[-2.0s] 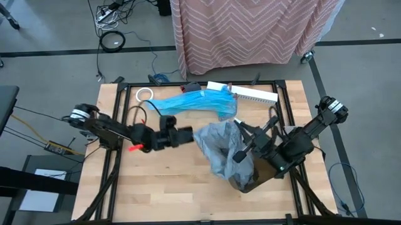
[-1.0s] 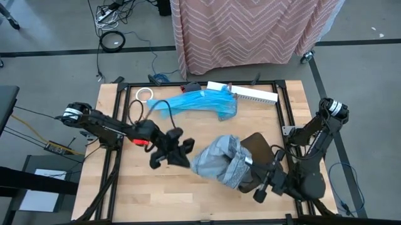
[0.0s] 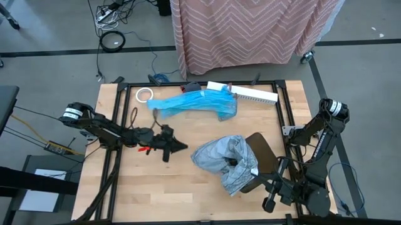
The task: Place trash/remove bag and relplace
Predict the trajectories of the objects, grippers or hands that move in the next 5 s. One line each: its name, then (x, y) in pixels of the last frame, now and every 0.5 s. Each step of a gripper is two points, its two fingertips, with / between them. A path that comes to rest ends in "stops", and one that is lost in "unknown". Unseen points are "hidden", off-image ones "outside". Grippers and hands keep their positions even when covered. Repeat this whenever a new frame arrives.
pale blue trash bag: (227, 162) (224, 160) (225, 161) (224, 160) (224, 159) (225, 159) (225, 159) (225, 159) (225, 158) (222, 155) (219, 151)
robot's left gripper: (188, 147)/(188, 147) (180, 134)/(180, 137) (184, 125)/(184, 131) (184, 129)/(183, 134) (193, 147)/(188, 153) (203, 136)/(202, 140) (204, 139)/(200, 147) (211, 144)/(207, 151) (209, 145)/(209, 145) (202, 136)/(202, 136) (209, 127)/(209, 127)
robot's right gripper: (252, 173)/(252, 173) (246, 164)/(246, 164) (249, 168)/(249, 168) (246, 162)/(246, 162) (244, 156)/(244, 156) (245, 160)/(245, 160) (245, 158)/(245, 158) (244, 157)/(244, 157) (244, 157)/(244, 157) (232, 151)/(232, 151) (213, 142)/(213, 142)

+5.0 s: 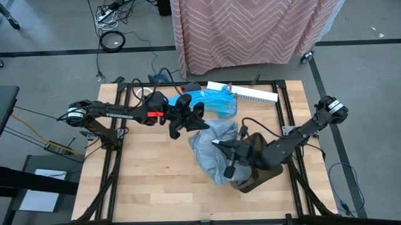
robot's left gripper: (209, 127)/(209, 127) (199, 147)/(199, 148) (183, 163)/(183, 163) (193, 159)/(191, 160) (199, 140)/(192, 145) (194, 120)/(189, 124) (189, 133)/(184, 137) (188, 137)/(183, 139) (190, 141)/(185, 143) (193, 145)/(189, 147) (192, 140)/(192, 140)
robot's right gripper: (213, 142)/(213, 142) (215, 137)/(215, 137) (217, 134)/(217, 134) (217, 135)/(217, 135) stops

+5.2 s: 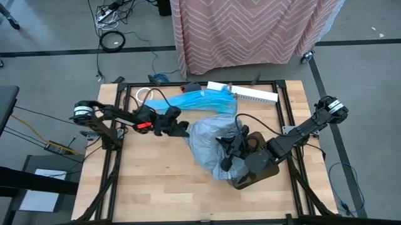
pale blue trash bag: (216, 146) (208, 142) (210, 144) (211, 146) (214, 150) (215, 152) (213, 152) (212, 151) (213, 151) (216, 152) (216, 151)
dark brown trash bin: (250, 161) (246, 159) (242, 157) stops
robot's left gripper: (189, 135)/(189, 135) (173, 124)/(173, 124) (180, 134)/(180, 134) (188, 141)/(188, 141) (190, 140)/(190, 140) (195, 139)/(195, 139) (194, 140)/(194, 140) (185, 146)/(184, 146) (186, 145)/(186, 145) (192, 143)/(192, 143) (194, 140)/(194, 141)
robot's right gripper: (217, 138)/(217, 138) (217, 133)/(217, 133) (216, 130)/(216, 130) (211, 134)/(211, 134) (216, 154)/(216, 154) (212, 145)/(212, 145) (199, 132)/(199, 132) (202, 133)/(202, 133) (201, 143)/(201, 143) (212, 158)/(212, 158) (207, 140)/(207, 140)

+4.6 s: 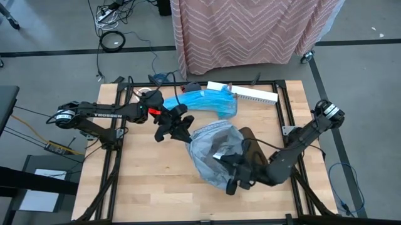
robot's left gripper: (193, 142)/(193, 142) (195, 140)/(194, 140) (194, 141)/(194, 141) (188, 148)/(188, 148) (182, 158)/(182, 158) (186, 158)/(186, 158) (185, 152)/(183, 153) (177, 148)/(174, 149) (182, 138)/(179, 139) (182, 125)/(180, 126) (177, 118)/(175, 119)
robot's right gripper: (214, 156)/(214, 156) (204, 136)/(204, 136) (203, 133)/(203, 133) (205, 131)/(205, 131) (207, 129)/(207, 129) (207, 129)/(207, 129) (208, 129)/(208, 129) stops

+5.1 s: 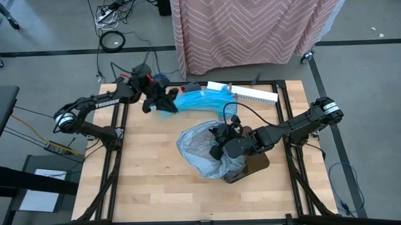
robot's left gripper: (178, 111)/(176, 112) (178, 112)/(177, 114) (173, 110)/(171, 111) (173, 127)/(172, 128) (176, 131)/(171, 133) (179, 132)/(173, 134) (181, 133)/(176, 135) (180, 134)/(177, 135) (179, 133)/(179, 133) (181, 130)/(181, 130) (184, 122)/(184, 122)

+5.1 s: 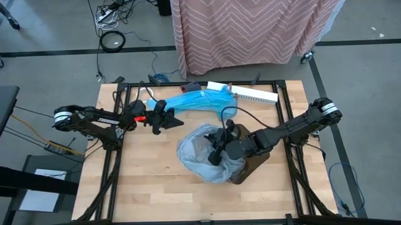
pale blue trash bag: (210, 154) (209, 152) (209, 151) (210, 151) (210, 153) (211, 152) (212, 149) (213, 144) (216, 141) stops
robot's left gripper: (183, 123)/(183, 123) (172, 141)/(171, 141) (176, 140)/(173, 142) (182, 142)/(178, 144) (181, 150)/(178, 152) (183, 144)/(183, 144) (186, 136)/(186, 137) (188, 121)/(188, 121) (196, 117)/(196, 117) (197, 122)/(197, 122) (189, 123)/(189, 123)
robot's right gripper: (205, 137)/(205, 137) (205, 136)/(205, 136) (205, 134)/(205, 134) (205, 134)/(205, 134) (205, 134)/(205, 134) (202, 135)/(202, 135) (199, 144)/(199, 144) (207, 143)/(207, 143) (201, 126)/(201, 126) (205, 121)/(205, 121) (207, 116)/(207, 116)

